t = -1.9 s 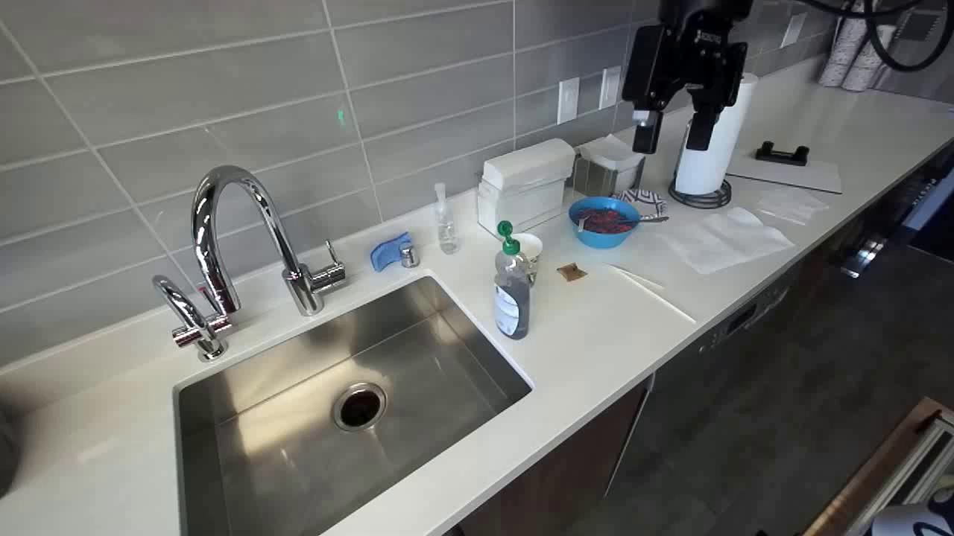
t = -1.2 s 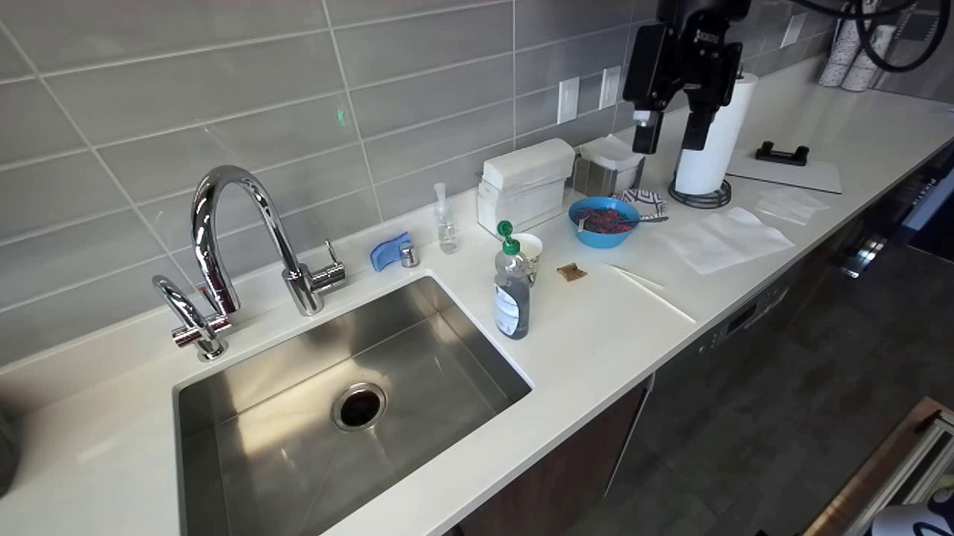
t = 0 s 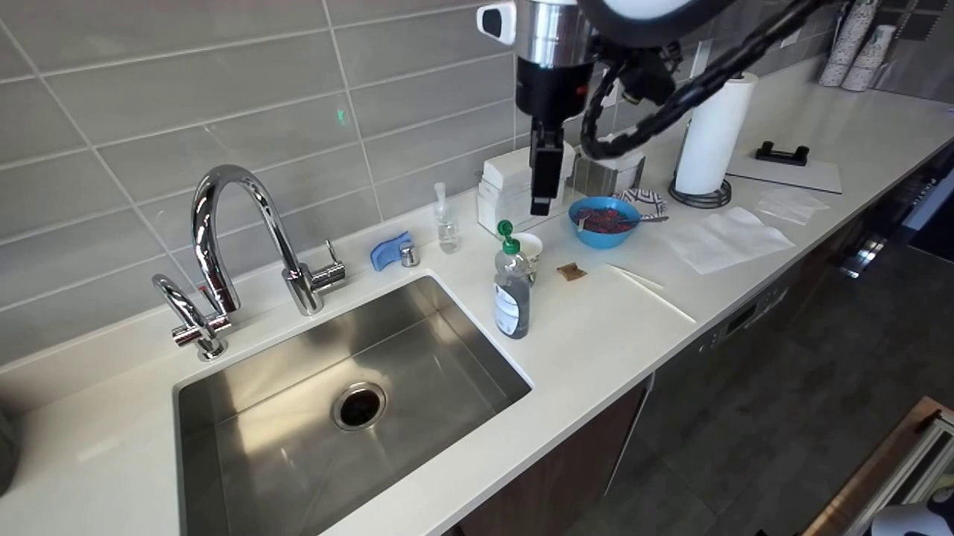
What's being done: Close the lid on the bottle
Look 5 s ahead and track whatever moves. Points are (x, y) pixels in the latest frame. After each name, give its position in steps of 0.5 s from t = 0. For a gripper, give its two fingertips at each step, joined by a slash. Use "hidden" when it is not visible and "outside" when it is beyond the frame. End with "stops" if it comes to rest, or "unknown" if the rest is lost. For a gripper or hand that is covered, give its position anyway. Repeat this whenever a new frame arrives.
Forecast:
gripper: (539, 169)/(540, 211) (494, 193)/(503, 237) (495, 195)/(506, 238) (500, 204)/(514, 244) (495, 213)/(511, 253) (501, 216)/(518, 255) (498, 219)/(515, 257) (497, 220)/(512, 255) (497, 223)/(508, 249) (498, 224)/(507, 245) (497, 222)/(504, 238)

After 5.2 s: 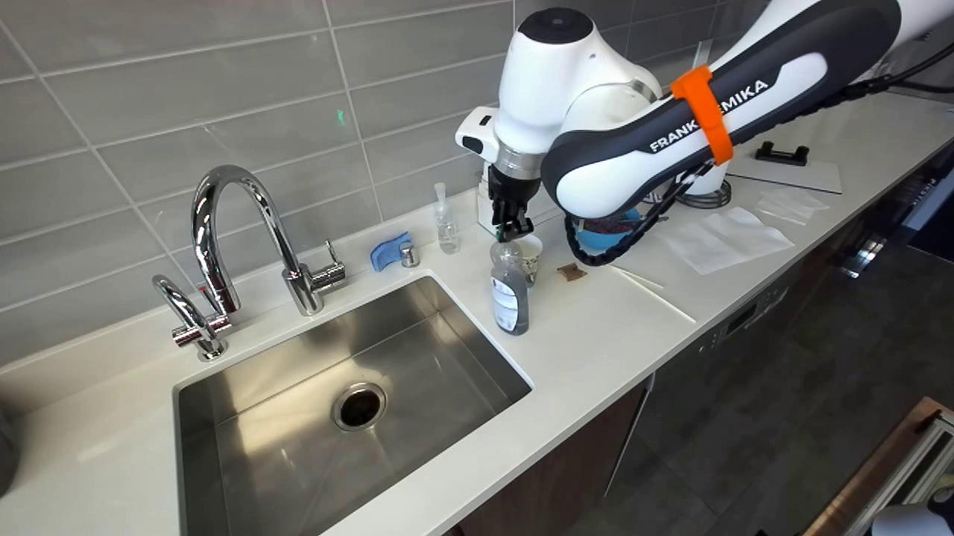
gripper: (497, 222)/(504, 238) (500, 222)/(510, 244) (508, 224)/(523, 261) (525, 212)/(530, 242) (508, 220)/(506, 229) (507, 229)/(507, 230) (511, 234)/(511, 234) (510, 236)/(510, 236) (504, 236)/(504, 236) (505, 234)/(505, 234) (513, 230)/(513, 231)

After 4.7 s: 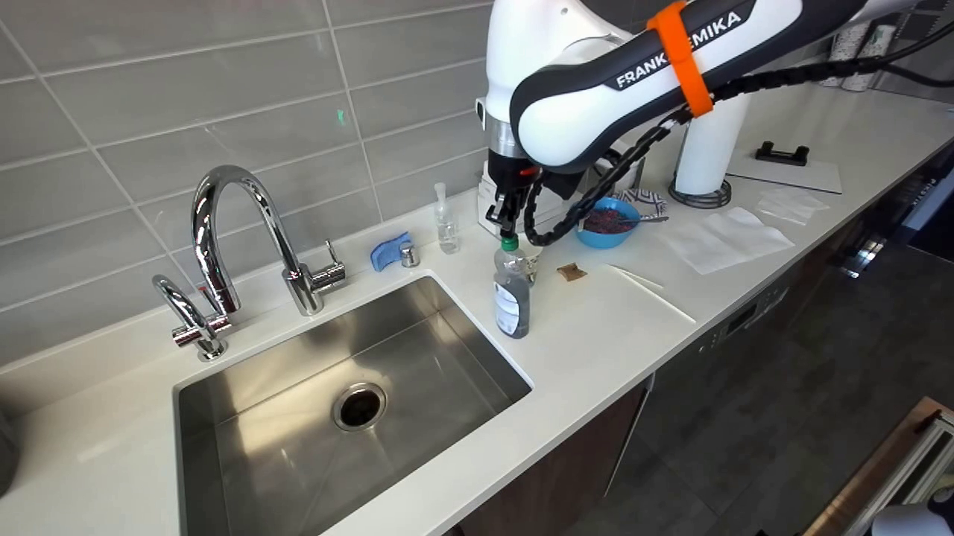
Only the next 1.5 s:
gripper: (508, 233)/(508, 233) (515, 221)/(514, 222) (531, 180)/(520, 196) (559, 139)/(532, 161)

